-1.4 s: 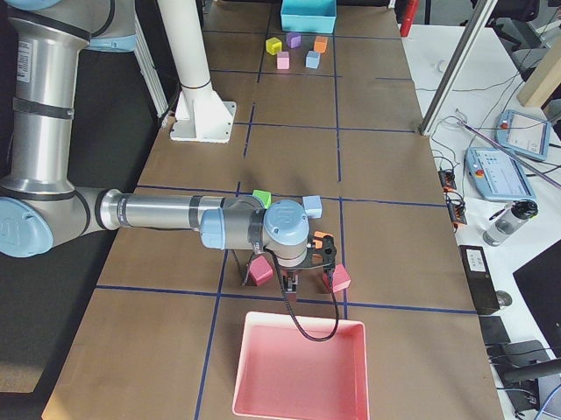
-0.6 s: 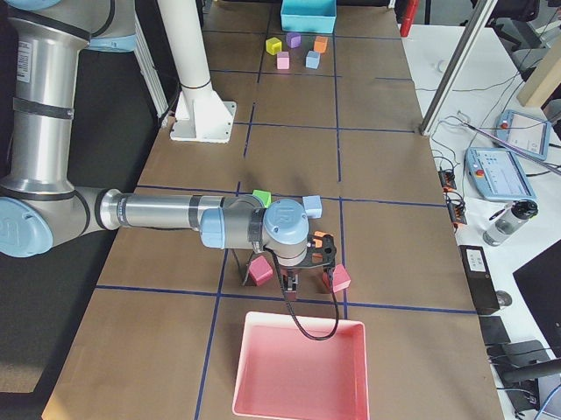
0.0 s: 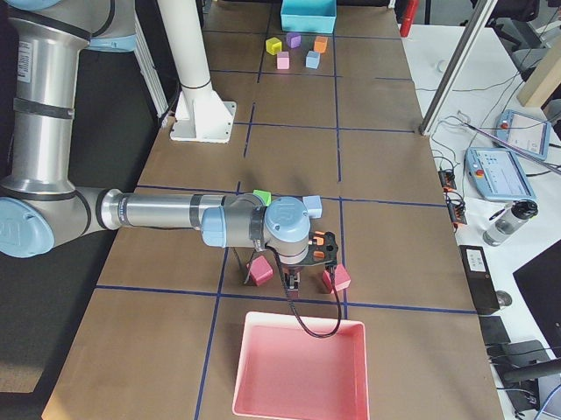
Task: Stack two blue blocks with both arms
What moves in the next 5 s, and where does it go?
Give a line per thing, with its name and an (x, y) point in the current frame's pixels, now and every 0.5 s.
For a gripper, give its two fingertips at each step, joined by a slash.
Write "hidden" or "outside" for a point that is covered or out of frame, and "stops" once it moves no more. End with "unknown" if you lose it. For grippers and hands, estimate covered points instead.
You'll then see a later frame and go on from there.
light blue block: (312, 207) (312, 207) (312, 207) (312, 207) (312, 207) (312, 207) (312, 207) (312, 207) (315, 193) (322, 166) (321, 145)
robot's right gripper: (294, 259)/(294, 291) (314, 239)/(318, 270) (323, 200)/(333, 227) (323, 186)/(328, 210) (321, 189)/(326, 211) (314, 190)/(318, 210) (310, 195)/(314, 214) (308, 197)/(312, 215) (310, 200)/(313, 212) (320, 170)/(323, 181) (315, 130)/(316, 139)

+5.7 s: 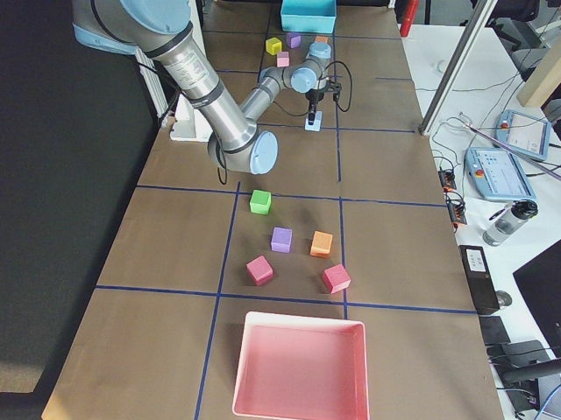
robot's left gripper: outside outside outside outside outside outside outside outside outside/(304, 4) (310, 24)/(308, 32) (317, 40)/(314, 49)
robot's right gripper: (312, 117)/(311, 125) (310, 117)/(309, 124) (309, 117)/(308, 124) (309, 116)/(309, 124) (310, 110)/(309, 123) (312, 106)/(311, 119) (318, 96)/(316, 109) (333, 99)/(334, 115) (339, 128)/(344, 147) (335, 173)/(343, 196) (327, 201)/(332, 228)

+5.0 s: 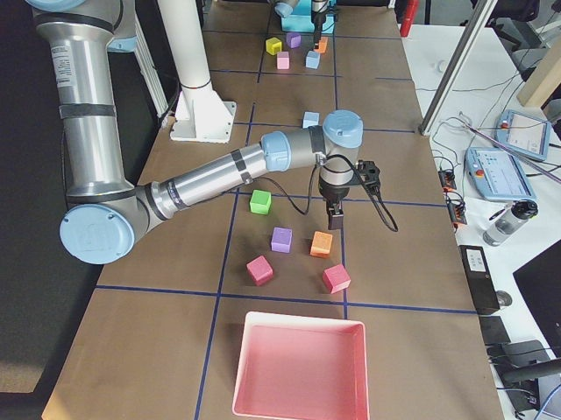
light blue block: (312, 60) (312, 60) (312, 60) (312, 60) (312, 58) (311, 47) (315, 58) (319, 69) (320, 85) (319, 103) (316, 107)
robot's left gripper: (317, 40)/(315, 49) (315, 47)/(312, 57) (313, 50)/(310, 59) (311, 55)/(308, 64) (311, 57)/(309, 64) (310, 43)/(308, 50) (314, 40)/(314, 47) (318, 57)/(318, 64) (317, 87)/(317, 94) (317, 99)/(316, 107) (314, 103)/(313, 111)
robot's right gripper: (328, 201)/(333, 227) (323, 210)/(327, 237) (322, 214)/(325, 241) (322, 215)/(325, 242) (322, 216)/(325, 244) (319, 219)/(323, 246) (314, 226)/(317, 255) (311, 252)/(314, 283) stops

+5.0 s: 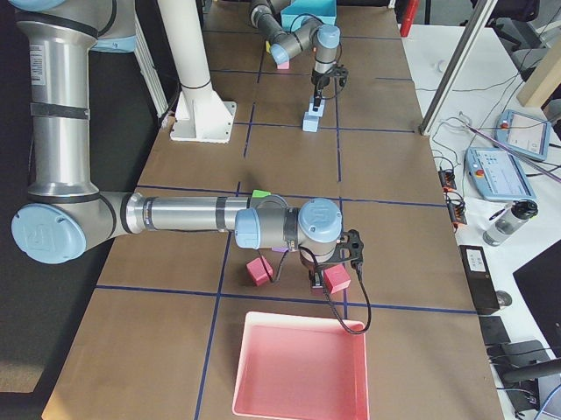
robot's left gripper: (314, 103)/(313, 111) (312, 105)/(311, 113) (312, 104)/(310, 114) (313, 100)/(312, 113) (311, 75)/(310, 87) (310, 37)/(306, 47) (316, 1)/(312, 10) outside outside stops
robot's right gripper: (313, 255)/(316, 287) (314, 255)/(317, 286) (314, 255)/(317, 286) (314, 255)/(317, 286) (315, 255)/(318, 286) (313, 256)/(316, 288) (303, 268)/(304, 300) (298, 273)/(298, 305) stops

